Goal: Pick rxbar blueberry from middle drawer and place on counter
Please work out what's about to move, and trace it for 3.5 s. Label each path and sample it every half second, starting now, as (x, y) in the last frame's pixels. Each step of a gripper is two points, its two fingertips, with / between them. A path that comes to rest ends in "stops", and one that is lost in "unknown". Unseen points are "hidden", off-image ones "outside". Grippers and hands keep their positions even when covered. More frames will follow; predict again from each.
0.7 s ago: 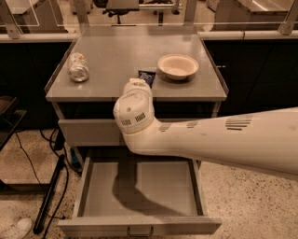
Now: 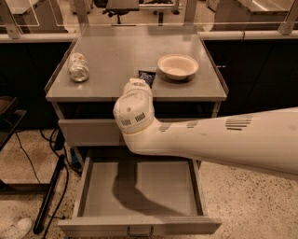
robot gripper with yellow fingers: (139, 81)/(139, 85) (139, 67)/(139, 89) (139, 53)/(139, 92) (141, 46)/(141, 88) (149, 32)/(147, 77) (163, 14)/(158, 64) (184, 6)/(174, 58) (198, 1)/(185, 54)

